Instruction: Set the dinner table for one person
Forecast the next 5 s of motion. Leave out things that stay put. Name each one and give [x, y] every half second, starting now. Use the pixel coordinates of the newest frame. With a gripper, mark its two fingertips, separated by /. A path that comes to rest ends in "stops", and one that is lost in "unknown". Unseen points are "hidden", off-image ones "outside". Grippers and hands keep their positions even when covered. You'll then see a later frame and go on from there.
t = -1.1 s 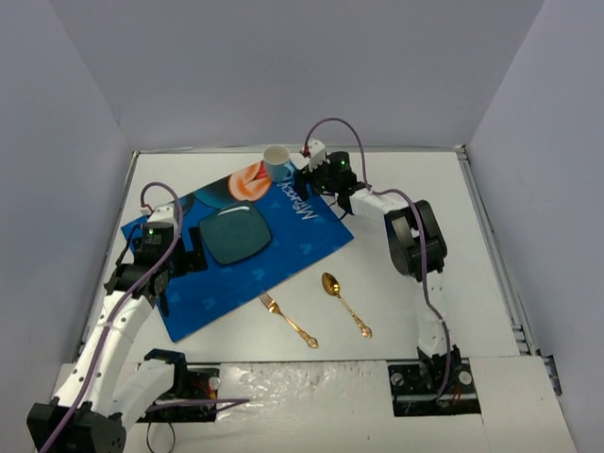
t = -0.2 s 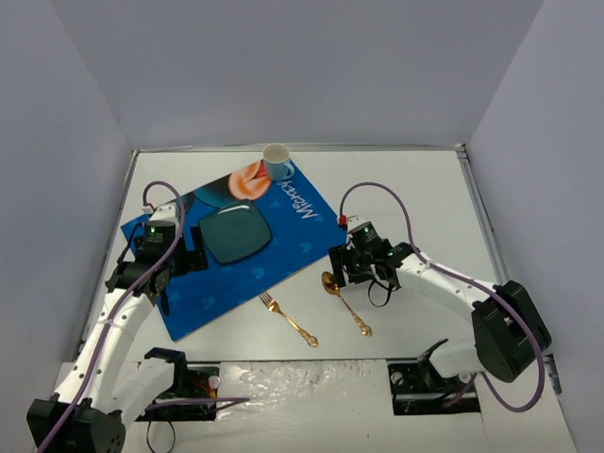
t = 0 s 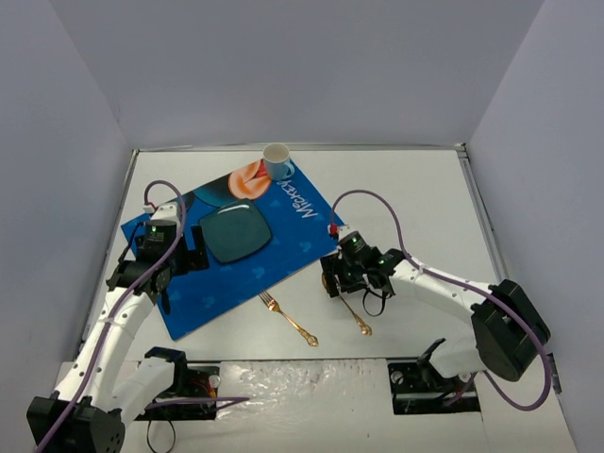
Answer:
gold spoon: [346, 304] [346, 304] [331, 284] [304, 236] [296, 213] stops
left gripper: [166, 229]/[196, 226] [168, 229]/[198, 226] [169, 228]/[200, 226] [169, 228]/[200, 226] [170, 228]/[200, 226] [170, 228]/[200, 226] [170, 229]/[200, 227] [169, 237]/[196, 231] [225, 281]/[246, 272] [266, 323]/[284, 305] [278, 333]/[288, 320]
right gripper: [332, 296]/[355, 287] [338, 302]/[350, 296] [326, 285]/[334, 281] [299, 236]/[307, 232] [292, 213]/[299, 209] [292, 215]/[299, 211] [290, 219]/[305, 212] [307, 228]/[326, 220] [339, 239]/[363, 236] [356, 250]/[383, 251] [360, 257]/[387, 258]

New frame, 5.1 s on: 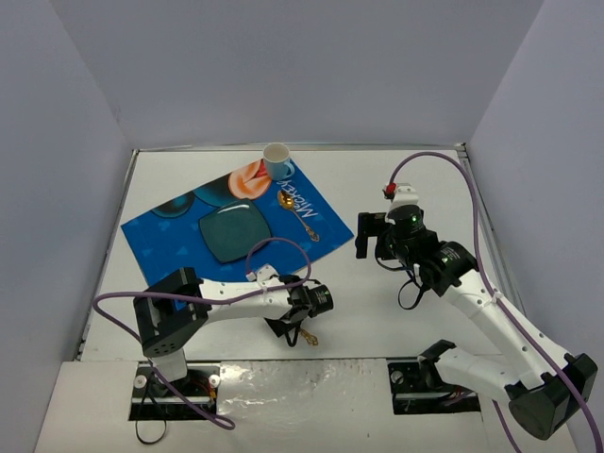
gold fork: [289, 319] [280, 317] [261, 294] [214, 272] [187, 265] [184, 267] stops
left gripper: [279, 332]/[287, 323] [274, 327]/[282, 321] [256, 301]/[264, 297] [210, 276]/[217, 274] [183, 267]/[190, 265] [180, 269]/[188, 267] [178, 274]/[187, 270] [165, 273]/[188, 260] [114, 218]/[136, 201] [83, 276]/[107, 258] [84, 297]/[109, 279]
right gripper: [361, 258]/[387, 259] [361, 259]/[388, 260] [362, 260]/[389, 260] [362, 260]/[389, 260] [362, 260]/[389, 260] [361, 260]/[388, 260] [362, 260]/[388, 260] [365, 258]/[391, 259] [398, 247]/[424, 252] [440, 261]/[465, 274] [446, 267]/[471, 280]

